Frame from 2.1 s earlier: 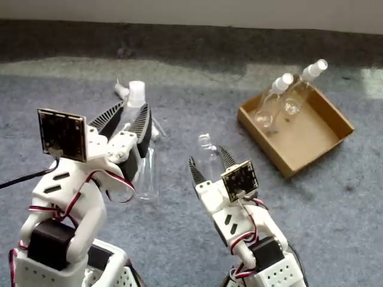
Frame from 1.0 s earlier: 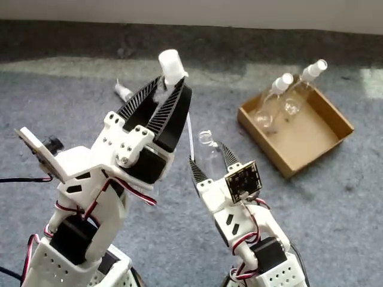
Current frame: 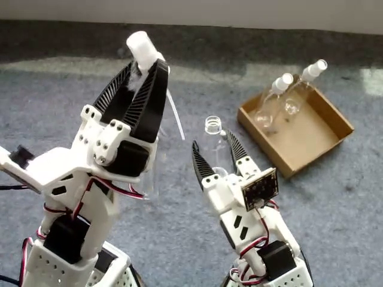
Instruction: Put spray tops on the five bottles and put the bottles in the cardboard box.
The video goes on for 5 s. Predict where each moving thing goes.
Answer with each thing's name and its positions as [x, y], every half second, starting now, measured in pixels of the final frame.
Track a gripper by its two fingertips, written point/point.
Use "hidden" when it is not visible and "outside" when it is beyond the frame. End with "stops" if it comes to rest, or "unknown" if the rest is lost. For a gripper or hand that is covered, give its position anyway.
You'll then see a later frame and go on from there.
white spray top with tube: [148, 60] [146, 58] [156, 63] [169, 68] [170, 64] [176, 66] [184, 81] [194, 100] [187, 116] [183, 127] [183, 127]
clear plastic bottle: [217, 152] [214, 146] [211, 150] [200, 160] [199, 161] [199, 161] [199, 161] stops
left gripper: [133, 60]/[159, 59] [129, 60]/[156, 57] [141, 64]/[167, 63] [154, 68]/[180, 70] [157, 62]/[181, 64] [165, 65]/[187, 66] [174, 81]/[193, 83] [185, 100]/[203, 103] [177, 116]/[196, 118] [173, 126]/[192, 129] [173, 127]/[192, 130]
right gripper: [194, 141]/[227, 130] [194, 133]/[225, 122] [190, 138]/[220, 126] [178, 152]/[204, 137] [178, 153]/[203, 138] [178, 153]/[203, 139] [178, 154]/[203, 139] [178, 155]/[203, 139] [178, 157]/[202, 141] stops

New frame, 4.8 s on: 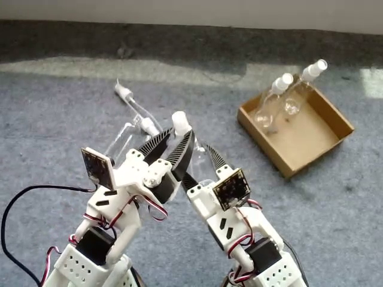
white spray top with tube: [183, 127] [181, 127] [186, 131] [189, 139] [191, 147] stops
left gripper: [173, 127]/[193, 130] [172, 127]/[191, 130] [176, 131]/[195, 135] [179, 138]/[198, 142] [181, 146]/[202, 154] [182, 146]/[209, 163] [164, 149]/[173, 153] [102, 157]/[113, 157] [101, 162]/[111, 162] [99, 167]/[109, 167] [98, 172]/[108, 172]

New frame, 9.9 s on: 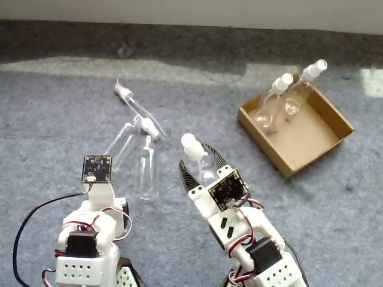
white spray top with tube: [193, 148] [193, 148] [193, 148] [193, 148] [193, 148] [193, 148] [193, 148] [193, 148] [193, 148] [195, 148] [223, 136]
clear plastic bottle: [202, 166] [202, 166] [202, 166] [202, 166] [202, 166] [202, 166] [202, 166] [202, 166] [202, 166] [203, 165] [227, 156]
right gripper: [181, 160]/[202, 143] [181, 160]/[202, 143] [181, 160]/[202, 143] [181, 160]/[202, 143] [181, 160]/[202, 143] [181, 160]/[202, 143] [181, 160]/[202, 143] [181, 160]/[202, 143] [181, 160]/[202, 143] [183, 158]/[203, 142] [209, 146]/[232, 135]

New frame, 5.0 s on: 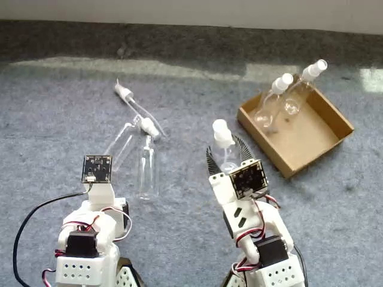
white spray top with tube: [223, 136] [228, 135] [227, 136] [227, 138] [227, 138] [227, 137] [223, 137] [202, 143] [192, 147] [193, 149] [201, 150]
clear plastic bottle: [227, 156] [231, 155] [231, 158] [231, 160] [231, 160] [231, 159] [227, 158] [204, 158] [194, 159] [195, 160] [202, 156]
left gripper: [98, 172]/[108, 172] [98, 172]/[108, 172] [99, 172]/[109, 172] [99, 170]/[109, 170] [102, 160]/[112, 160] [128, 154]/[137, 154] [177, 166]/[185, 170] [193, 182]/[203, 191] [200, 188]/[211, 200] [197, 182]/[210, 191] [190, 172]/[201, 178]
right gripper: [209, 146]/[232, 135] [214, 144]/[238, 133] [213, 147]/[239, 137] [213, 149]/[239, 139] [213, 149]/[239, 139] [213, 148]/[239, 139] [209, 148]/[234, 137] [184, 149]/[208, 133] [173, 150]/[196, 133] [174, 152]/[197, 134] [182, 149]/[206, 132]

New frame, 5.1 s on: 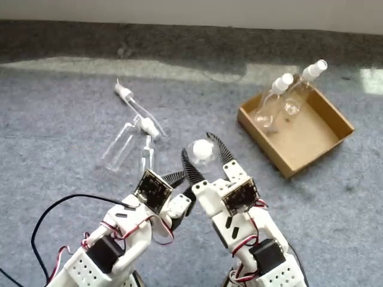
white spray top with tube: [203, 150] [230, 138] [222, 141] [214, 145] [206, 148] [197, 152] [203, 149] [216, 146] [230, 144] [244, 142] [282, 125]
clear plastic bottle: [203, 155] [232, 151] [225, 154] [217, 157] [209, 160] [201, 164] [203, 154] [216, 149] [230, 146] [244, 143] [280, 135]
left gripper: [189, 171]/[199, 178] [187, 159]/[194, 163] [193, 169]/[201, 175] [199, 179]/[209, 187] [205, 189]/[217, 200] [201, 186]/[212, 197] [198, 182]/[209, 191] [195, 177]/[206, 185] [193, 173]/[202, 179] [191, 168]/[199, 173] [182, 163]/[189, 166]
right gripper: [184, 148]/[207, 132] [213, 139]/[238, 127] [205, 142]/[230, 130] [197, 146]/[221, 132] [189, 149]/[212, 135] [180, 154]/[202, 138] [182, 147]/[206, 130] [195, 141]/[221, 126] [211, 137]/[238, 124] [226, 133]/[255, 122] [264, 123]/[293, 118]

